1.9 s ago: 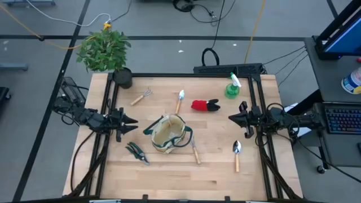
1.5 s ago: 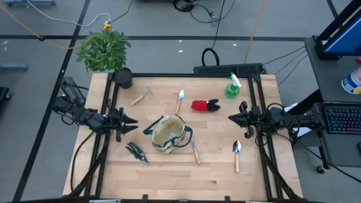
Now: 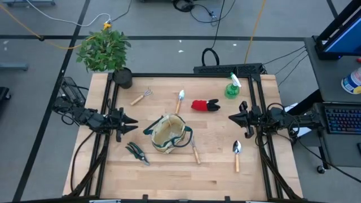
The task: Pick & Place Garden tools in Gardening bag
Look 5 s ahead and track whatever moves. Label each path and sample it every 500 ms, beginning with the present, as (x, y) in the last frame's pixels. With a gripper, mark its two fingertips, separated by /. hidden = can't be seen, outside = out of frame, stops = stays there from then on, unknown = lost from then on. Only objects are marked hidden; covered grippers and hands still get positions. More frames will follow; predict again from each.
robot's right gripper: (228, 119)/(228, 119) (228, 119)/(228, 119) (228, 119)/(228, 119) (227, 119)/(227, 119) (219, 120)/(219, 120) (205, 118)/(205, 118) (201, 109)/(202, 103) (202, 108)/(205, 99) (198, 102)/(200, 93) (202, 109)/(202, 101) (204, 108)/(204, 99)

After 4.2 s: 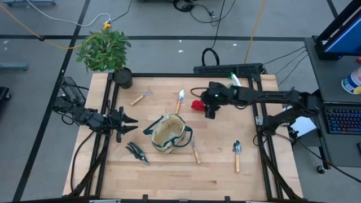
red and black gloves: (205, 105) (205, 105) (205, 105) (203, 105) (199, 104) (196, 106) (191, 110) (187, 115) (183, 119) (179, 120) (170, 125)
robot's right gripper: (199, 106)/(200, 96) (203, 109)/(203, 100) (204, 110)/(204, 101) (203, 108)/(203, 105) (198, 98)/(198, 97) (202, 110)/(201, 109) (211, 126)/(209, 126) (190, 119)/(189, 117) (184, 119)/(183, 117) (181, 118)/(181, 117) (172, 125)/(171, 124)

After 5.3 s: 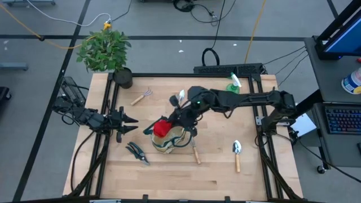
red and black gloves: (165, 127) (161, 132) (165, 131) (168, 130) (168, 130) (168, 131) (168, 131) (170, 133) stops
robot's right gripper: (166, 127)/(165, 126) (163, 131)/(162, 130) (167, 129)/(166, 128) (170, 128)/(169, 127) (170, 129)/(169, 127) (171, 130)/(169, 127) (172, 132)/(168, 126) (170, 131)/(166, 125) (166, 122)/(164, 118) (167, 105)/(167, 105) (186, 72)/(186, 72)

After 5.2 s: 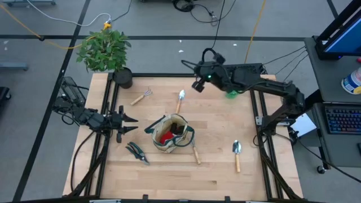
green spray bottle: (232, 87) (232, 87) (232, 87) (232, 87) (232, 87) (232, 87) (231, 87) (224, 83) (204, 84) (188, 95) (181, 108)
robot's right gripper: (200, 67)/(200, 67) (221, 66)/(223, 63) (233, 66)/(239, 62) (234, 78)/(242, 73) (231, 80)/(237, 75) (231, 83)/(236, 79) (232, 82)/(235, 80) (228, 78)/(229, 77) (207, 76)/(208, 75) (188, 89)/(189, 88) (183, 105)/(183, 104)

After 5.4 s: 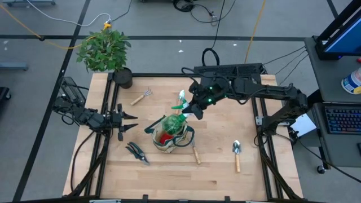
robot's right gripper: (182, 112)/(183, 111) (182, 112)/(183, 111) (178, 117)/(179, 116) (181, 116)/(182, 115) (180, 118)/(180, 116) (179, 117)/(179, 115) (178, 117)/(179, 114) (178, 117)/(180, 110) (180, 111)/(181, 104) (187, 97)/(188, 95) (194, 100)/(194, 100)

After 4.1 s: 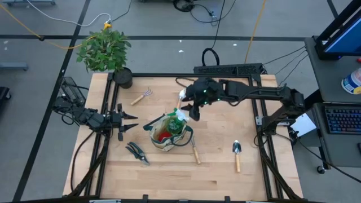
robot's left gripper: (138, 118)/(138, 124) (138, 118)/(138, 124) (138, 118)/(138, 124) (135, 107)/(137, 112) (133, 102)/(135, 107) (136, 103)/(139, 108) (138, 99)/(141, 103) (137, 100)/(141, 102) stops
robot's right gripper: (181, 108)/(182, 101) (190, 97)/(190, 97) (194, 100)/(194, 100) (201, 98)/(201, 98) (212, 95)/(212, 95) (220, 97)/(220, 97) (223, 99)/(223, 99) stops

